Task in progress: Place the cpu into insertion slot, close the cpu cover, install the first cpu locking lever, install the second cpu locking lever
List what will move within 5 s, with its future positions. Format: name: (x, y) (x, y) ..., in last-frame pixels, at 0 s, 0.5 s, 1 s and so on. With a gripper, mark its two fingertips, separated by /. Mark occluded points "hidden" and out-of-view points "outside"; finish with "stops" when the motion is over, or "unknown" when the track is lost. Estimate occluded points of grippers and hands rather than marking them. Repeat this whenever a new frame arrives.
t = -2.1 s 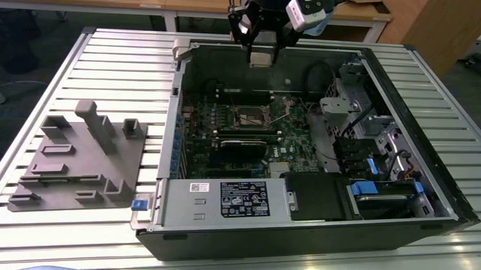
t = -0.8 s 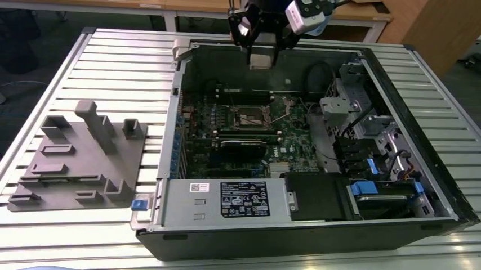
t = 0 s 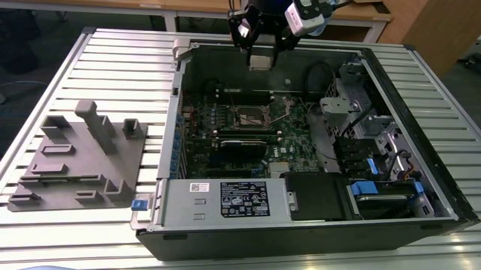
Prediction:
silver square CPU: (260, 63) (260, 63) (260, 64) (260, 64) (260, 66) (259, 68) (259, 70) (259, 71) stops
gripper: (272, 63)/(250, 62) (271, 63)/(250, 62) (271, 64)/(249, 63) (271, 65)/(249, 64) (271, 66)/(249, 65) (271, 67)/(249, 66) (270, 69)/(249, 68) (270, 71)/(249, 70) stops

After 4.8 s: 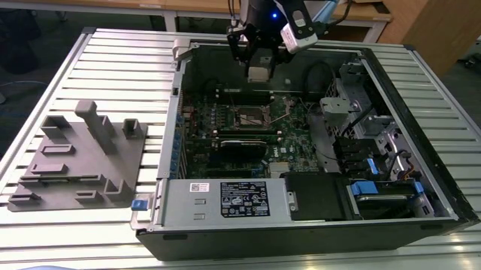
silver square CPU: (258, 74) (258, 75) (258, 76) (258, 78) (258, 79) (257, 81) (256, 84) (256, 87) (256, 90) stops
gripper: (269, 75)/(248, 74) (269, 76)/(248, 75) (269, 77)/(248, 76) (268, 78)/(248, 77) (268, 79)/(248, 78) (268, 81)/(247, 80) (267, 84)/(247, 84) (266, 88)/(246, 87) (266, 89)/(246, 88) (266, 91)/(246, 91) (265, 92)/(246, 92)

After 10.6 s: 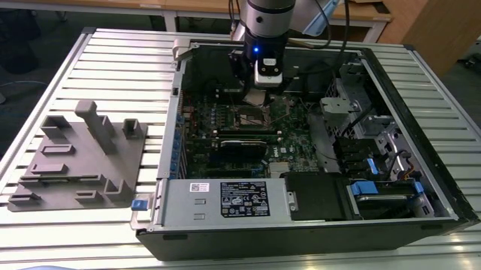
gripper: (266, 101)/(249, 94) (266, 102)/(250, 94) (266, 103)/(251, 94) (266, 104)/(252, 94) (266, 105)/(253, 94) (266, 106)/(254, 94) (265, 107)/(255, 95) (265, 108)/(256, 95) stops

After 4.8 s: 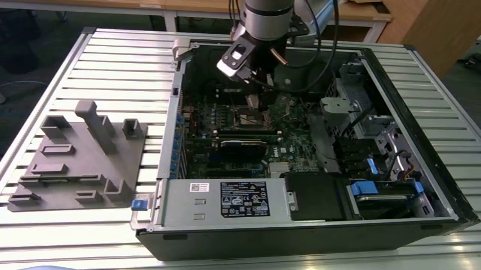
silver square CPU: (256, 100) (256, 101) (256, 101) (255, 102) (254, 103) (253, 105) (253, 106) (252, 107) (252, 108) stops
gripper: (263, 110)/(258, 96) (262, 111)/(259, 97) (261, 112)/(260, 98) (261, 112)/(260, 98) (260, 113)/(258, 99) (259, 114)/(257, 100) (258, 115)/(256, 101) (258, 117)/(256, 103) (257, 117)/(255, 103) stops

